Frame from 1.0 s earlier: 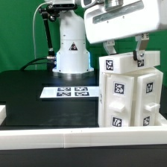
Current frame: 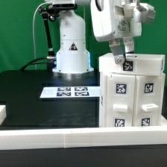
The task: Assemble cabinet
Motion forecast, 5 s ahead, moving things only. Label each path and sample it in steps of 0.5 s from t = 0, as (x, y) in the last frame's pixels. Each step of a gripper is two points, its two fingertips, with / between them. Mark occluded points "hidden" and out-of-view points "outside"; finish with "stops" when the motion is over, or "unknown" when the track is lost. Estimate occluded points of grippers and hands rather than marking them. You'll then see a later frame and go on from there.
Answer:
gripper: (130, 60)/(122, 63) (134, 59)/(123, 63) (140, 51)/(128, 53) (133, 49)/(140, 47) (121, 52)/(151, 44) (114, 55)/(155, 45) (114, 55)/(150, 47) (123, 58)/(146, 52) (119, 66)/(141, 59) (122, 65)/(138, 60) (118, 65)/(141, 60)

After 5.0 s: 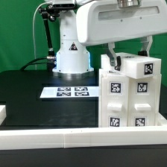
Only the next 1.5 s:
gripper: (118, 65)/(141, 60) (115, 64)/(143, 60) (117, 64)/(140, 62) (126, 63)/(134, 64)

